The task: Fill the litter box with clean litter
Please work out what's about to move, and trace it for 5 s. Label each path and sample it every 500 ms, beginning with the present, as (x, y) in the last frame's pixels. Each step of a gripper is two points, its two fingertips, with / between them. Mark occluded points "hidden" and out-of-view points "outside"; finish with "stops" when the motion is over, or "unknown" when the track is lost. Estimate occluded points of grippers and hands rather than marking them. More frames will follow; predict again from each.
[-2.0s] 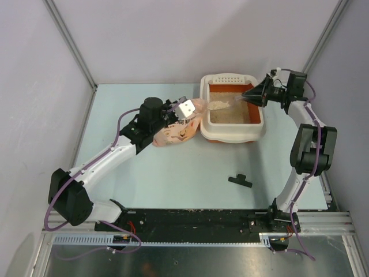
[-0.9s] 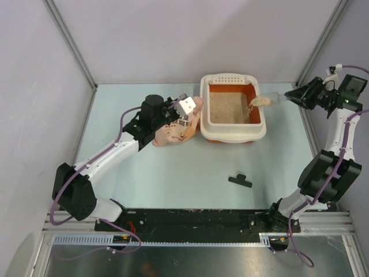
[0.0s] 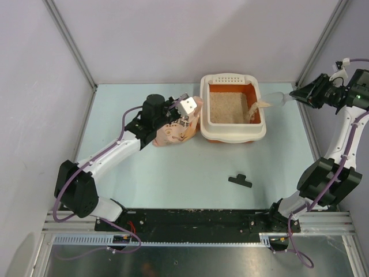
clear plastic scoop: (277, 99) (256, 95) (235, 92) (214, 90) (206, 98) (200, 106) hidden hidden (197, 103) (200, 100) (208, 96)
robot's left gripper: (180, 105)/(180, 105) (179, 104)/(179, 104) (178, 103)/(178, 103) (176, 102)/(176, 102) (175, 102)/(175, 102) (174, 106)/(174, 106) (175, 107)/(175, 107) (176, 107)/(176, 107) (173, 105)/(173, 105) stops
robot's right gripper: (291, 94)/(292, 96) (279, 76)/(282, 78) (249, 72)/(252, 71) (224, 81)/(226, 80) (203, 98)/(205, 96) (197, 105)/(200, 104) (189, 115)/(192, 114) (182, 113)/(184, 114) (192, 101)/(193, 103) (208, 92)/(209, 95) (215, 95)/(215, 98)

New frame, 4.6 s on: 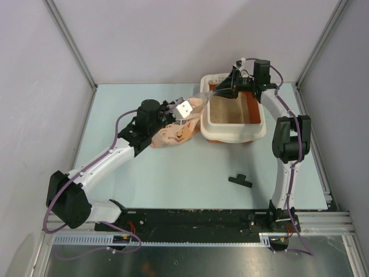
clear plastic scoop: (204, 97) (210, 95) (216, 93) (225, 91) (238, 96) (238, 101) (239, 93) (247, 93) (256, 96) (253, 86) (256, 82)
robot's left gripper: (171, 106)/(171, 106) (172, 106)/(172, 106) (172, 106)/(172, 106) (174, 104)/(174, 104) (178, 104)/(178, 104) (179, 104)/(179, 104) (178, 105)/(178, 105) stops
robot's right gripper: (213, 91)/(213, 93) (216, 94)/(217, 97) (225, 90)/(225, 93) (241, 83)/(240, 86) (253, 90)/(254, 93) (252, 97)/(254, 99) (250, 84)/(251, 86) (262, 86)/(263, 88) (266, 92)/(268, 94) (272, 77)/(275, 78) (251, 75)/(255, 74)

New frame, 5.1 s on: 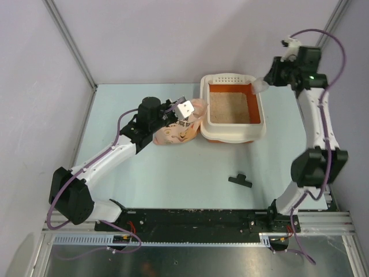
pink cat litter bag: (180, 123) (180, 124) (180, 124) (180, 125) (178, 129) (172, 138) (170, 143) (171, 146) (174, 148) stops
clear plastic scoop: (261, 85) (260, 125) (260, 158) (261, 159) stops
robot's left gripper: (178, 107)/(178, 107) (179, 107)/(179, 107) (179, 108)/(179, 108) (177, 110)/(177, 110) (169, 114)/(169, 114) (161, 125)/(161, 125) (158, 132)/(158, 132) (158, 133)/(158, 133) (159, 133)/(159, 133) stops
robot's right gripper: (265, 78)/(269, 78) (294, 122)/(298, 123) (266, 147)/(268, 149) (274, 149)/(281, 155) (280, 141)/(294, 145) (232, 115)/(243, 110) (193, 124)/(202, 119) (193, 126)/(193, 126) (188, 126)/(194, 122) (209, 142)/(213, 131) (196, 146)/(199, 135)

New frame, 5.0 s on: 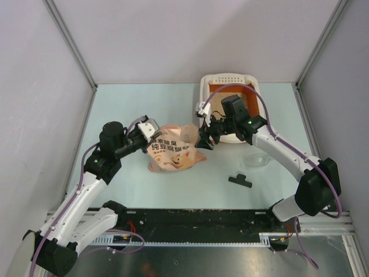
robot's left gripper: (161, 132)/(161, 132) (162, 132)/(162, 132) (162, 131)/(162, 131) (136, 85)/(138, 85) (166, 111)/(166, 111) (182, 119)/(182, 119) (187, 123)/(187, 123) (186, 125)/(186, 125) (186, 127)/(186, 127) (183, 123)/(183, 123) (156, 112)/(158, 113)
robot's right gripper: (195, 146)/(198, 135) (189, 147)/(191, 137) (188, 140)/(188, 140) (188, 139)/(188, 139) (189, 137)/(189, 137) (192, 135)/(192, 135) (194, 134)/(198, 125) (189, 135)/(192, 126) (185, 137)/(187, 128) (184, 133)/(185, 128) (183, 133)/(183, 131)

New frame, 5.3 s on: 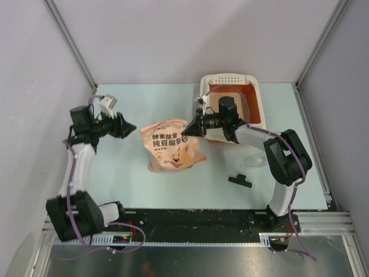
robot's left gripper: (128, 123)/(136, 127) (133, 141)/(142, 150) (149, 138)/(153, 141) (154, 138)/(154, 138) (155, 138)/(155, 138) (154, 141)/(154, 141) (152, 139)/(152, 139) (154, 142)/(154, 142) (145, 133)/(145, 130) (142, 125)/(150, 136) (162, 132)/(166, 146)

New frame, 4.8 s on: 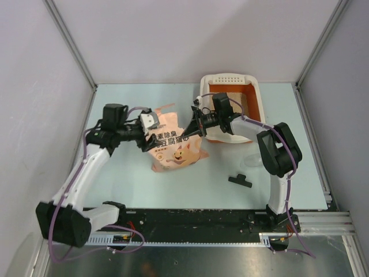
pink cat litter bag: (171, 141) (175, 145) (178, 150) (179, 151) (178, 152) (177, 153) (176, 154) (176, 154) (178, 152) stops
robot's left gripper: (157, 128)/(162, 143) (164, 133)/(166, 147) (165, 141)/(166, 147) (166, 145)/(166, 145) (163, 145)/(163, 145) (163, 145)/(163, 145) (162, 146)/(162, 146) (156, 143)/(157, 147) (153, 143)/(153, 143) (147, 132)/(152, 142) (162, 133)/(164, 144)
robot's right gripper: (182, 136)/(182, 136) (182, 136)/(182, 136) (182, 137)/(182, 137) (189, 127)/(190, 130) (187, 129)/(188, 120) (176, 145)/(175, 135) (176, 143)/(176, 138) (180, 144)/(180, 142) (183, 142)/(183, 142) (186, 142)/(186, 142) (179, 142)/(179, 142)

